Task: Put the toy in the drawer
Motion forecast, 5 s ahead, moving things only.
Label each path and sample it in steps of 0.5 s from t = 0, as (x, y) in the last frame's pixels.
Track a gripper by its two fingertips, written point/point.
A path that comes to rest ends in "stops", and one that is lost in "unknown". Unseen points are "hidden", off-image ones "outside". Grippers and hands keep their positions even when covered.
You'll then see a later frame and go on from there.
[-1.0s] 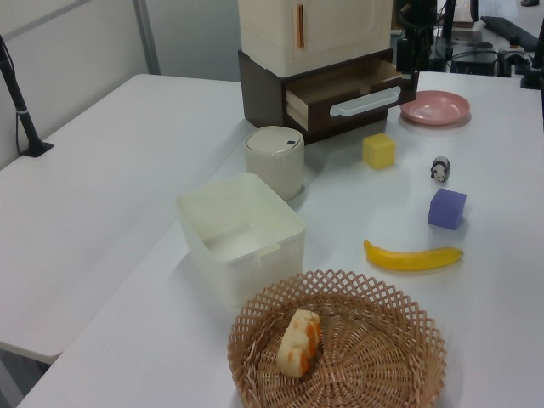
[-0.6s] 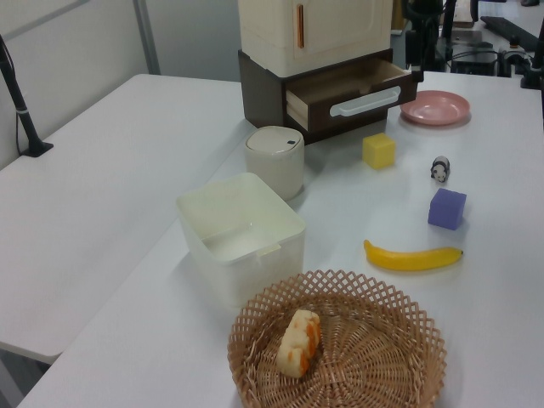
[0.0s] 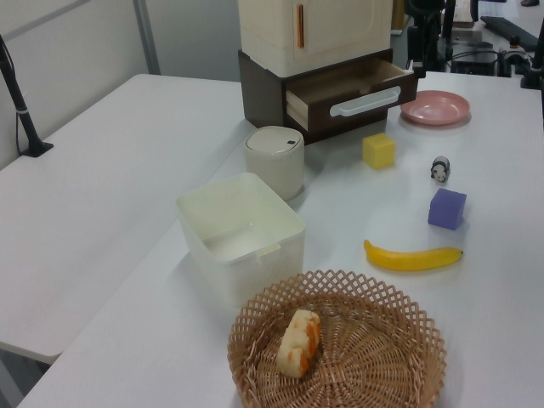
gripper: (432, 61)/(420, 78) (432, 61)/(421, 77) (424, 77)/(419, 94) (409, 103)/(410, 120) (407, 125)/(412, 143) (413, 114)/(427, 127) (426, 123)/(445, 137) (428, 138)/(449, 153) (421, 152)/(441, 167) (426, 162)/(445, 175) (429, 166)/(444, 176)

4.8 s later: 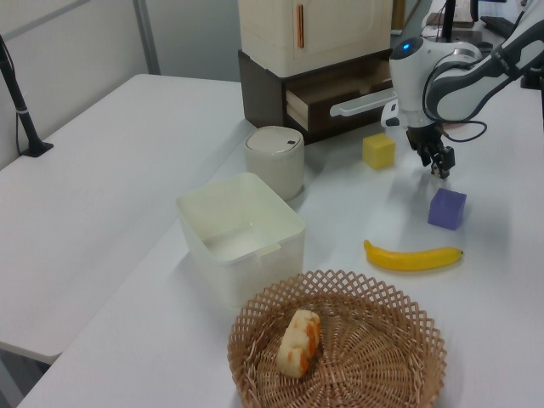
black and white panda toy: (440, 167) (439, 165) (432, 158) (404, 115) (382, 82) (368, 73) (360, 82) (355, 88) (352, 90) stops
gripper: (428, 164)/(445, 176) (429, 166)/(442, 175) (422, 158)/(434, 168) (392, 115)/(403, 126) (373, 77)/(381, 88) (357, 72)/(359, 85) (351, 80)/(352, 93) (351, 80)/(349, 96) (356, 66)/(351, 85) (406, 46)/(396, 63) (413, 51)/(397, 67)

